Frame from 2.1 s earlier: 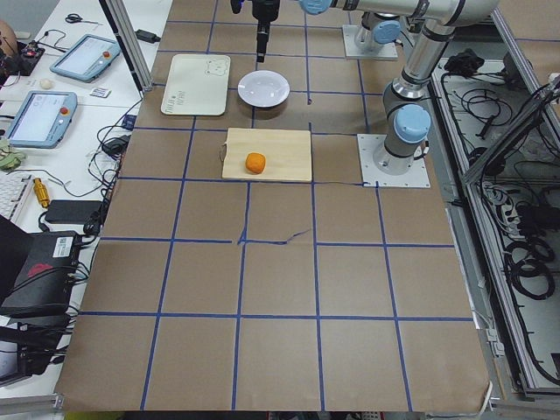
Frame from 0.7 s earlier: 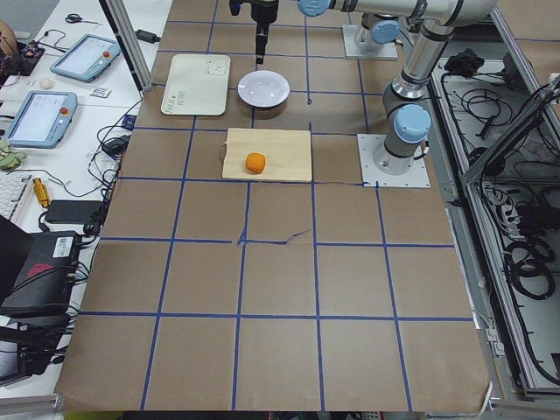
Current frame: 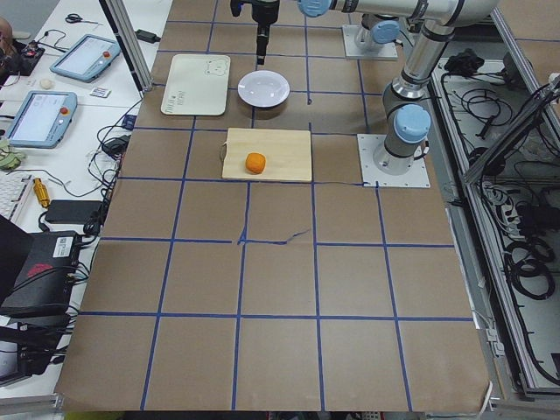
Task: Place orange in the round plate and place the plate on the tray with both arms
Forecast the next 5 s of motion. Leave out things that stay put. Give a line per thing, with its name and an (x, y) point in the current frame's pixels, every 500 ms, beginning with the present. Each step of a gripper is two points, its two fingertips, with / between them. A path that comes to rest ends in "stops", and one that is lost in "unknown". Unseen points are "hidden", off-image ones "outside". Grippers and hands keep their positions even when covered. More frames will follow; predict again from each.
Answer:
orange: (255, 163) (255, 163) (255, 163) (255, 163) (255, 163) (255, 163) (255, 163) (254, 161) (253, 148) (254, 113) (256, 91)
robot's left gripper: (261, 65)/(263, 48) (263, 64)/(265, 47) (265, 68)/(268, 51) (254, 94)/(257, 78) (245, 130)/(249, 115) (251, 158)/(256, 142) (251, 167)/(257, 152) (252, 170)/(258, 156) (245, 151)/(247, 138) (253, 111)/(250, 99) (265, 93)/(258, 82)

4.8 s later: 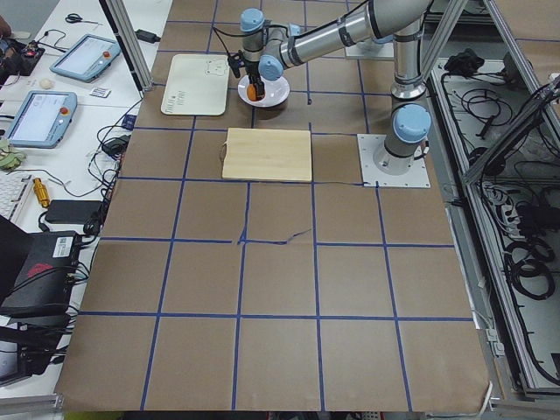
robot's left gripper: (261, 96)/(255, 85) (267, 94)/(260, 82) (256, 84)/(251, 68) (256, 59)/(254, 41) (265, 46)/(267, 29) (260, 56)/(263, 38) (255, 56)/(258, 39) stops
robot's right gripper: outside outside outside (254, 23)/(257, 14) (263, 53)/(267, 48) (267, 71)/(271, 66) (270, 77)/(274, 72) (270, 80)/(274, 76) (272, 84)/(275, 81) stops

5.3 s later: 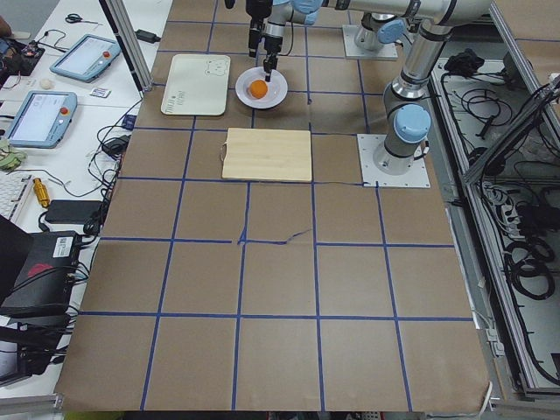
orange: (258, 88) (239, 84) (219, 79) (200, 74) (195, 79) (191, 83) stops
round white plate: (262, 87) (242, 81) (222, 75) (202, 69) (198, 74) (195, 79) stops
robot's right gripper: (269, 82)/(270, 82) (262, 77)/(263, 77) (241, 64)/(241, 64) (210, 66)/(211, 66) (205, 72)/(206, 72) (206, 62)/(215, 61) (217, 29)/(224, 23) outside outside outside outside

